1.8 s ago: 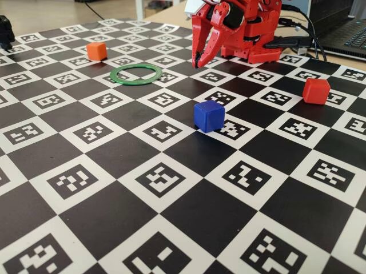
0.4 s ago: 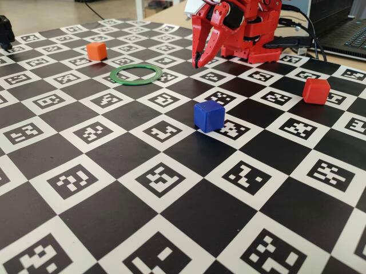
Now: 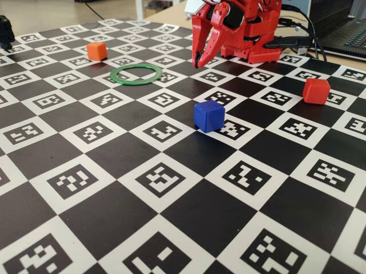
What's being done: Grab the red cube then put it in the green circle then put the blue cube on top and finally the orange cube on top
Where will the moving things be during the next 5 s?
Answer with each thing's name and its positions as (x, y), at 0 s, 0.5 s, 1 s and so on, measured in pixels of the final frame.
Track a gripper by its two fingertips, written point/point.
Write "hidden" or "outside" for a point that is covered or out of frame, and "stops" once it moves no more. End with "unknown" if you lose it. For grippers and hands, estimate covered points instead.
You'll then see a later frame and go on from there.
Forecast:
red robot gripper: (199, 67)/(194, 67) (199, 67)/(194, 67) (199, 67)/(194, 67) (203, 68)/(198, 68) (208, 69)/(204, 69) outside outside (334, 25)/(320, 27) (323, 66)/(314, 57) (320, 91)/(314, 77) (320, 104)/(314, 88)

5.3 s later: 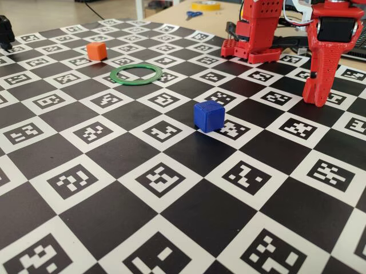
red cube: (316, 92) (302, 74) (289, 57) (276, 39) (230, 36) (185, 33) (139, 30) (138, 52) (138, 61) (138, 63) (137, 65)
red robot gripper: (319, 106)/(314, 90) (303, 88)/(302, 74) (288, 70)/(291, 58) (272, 52)/(279, 43) (224, 47)/(234, 40) (175, 43)/(190, 38) (127, 38)/(145, 35) (127, 60)/(145, 56) (127, 69)/(145, 64) (127, 71)/(145, 66) (123, 62)/(147, 57)

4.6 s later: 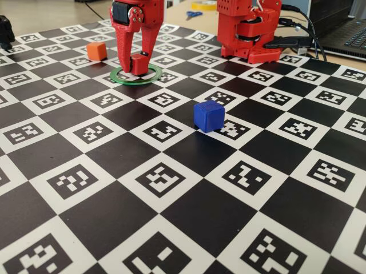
blue cube: (209, 116) (209, 116) (209, 116) (209, 116) (209, 116) (209, 116) (209, 116) (209, 116) (209, 116) (209, 116) (195, 92)
red robot gripper: (127, 72)/(145, 67) (123, 60)/(147, 55) (118, 47)/(150, 42) (114, 35)/(153, 30) (142, 15)/(185, 14) (173, 33)/(218, 32) (197, 73)/(242, 68) (201, 105)/(242, 97) (193, 121)/(231, 110) (186, 127)/(223, 116) (175, 101)/(209, 92)

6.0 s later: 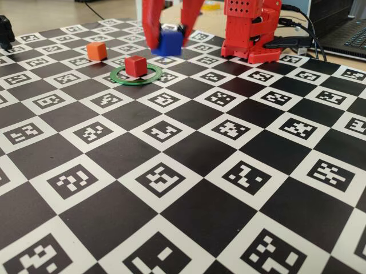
blue cube: (167, 43) (150, 0) (145, 9) (141, 27) (135, 42) (137, 47) stops
red robot gripper: (153, 49)/(182, 45) (139, 3)/(161, 1) (135, 13)/(156, 10) (132, 31)/(151, 28) (126, 47)/(144, 44) (128, 53)/(146, 50) (126, 54)/(147, 50) (125, 54)/(149, 50) (126, 44)/(153, 39) (110, 6)/(142, 6) (83, 0)/(116, 3)

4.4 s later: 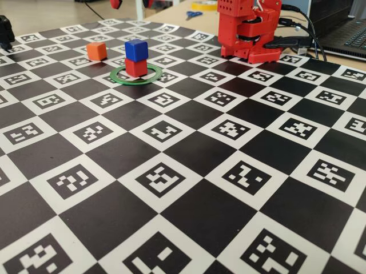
red robot gripper: (116, 9)/(147, 7) (88, 0)/(121, 2) (74, 10)/(107, 13) (77, 30)/(109, 34) (82, 46)/(113, 51) (77, 47)/(107, 53) (83, 51)/(107, 54) (89, 54)/(108, 55) (94, 53)/(113, 53) outside outside

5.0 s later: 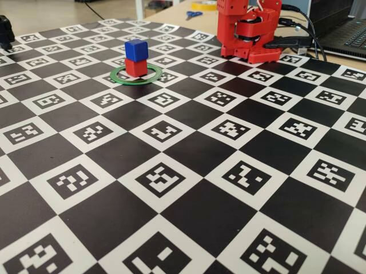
orange cube: hidden hidden (126, 0) (128, 13) (130, 25) (134, 29) (138, 30) stops
red robot gripper: outside outside (115, 1)/(137, 0) (116, 17)/(138, 15) (117, 33)/(140, 30) (121, 37)/(144, 33) (125, 39)/(148, 35) (124, 40)/(147, 36) (124, 40)/(147, 37) outside outside

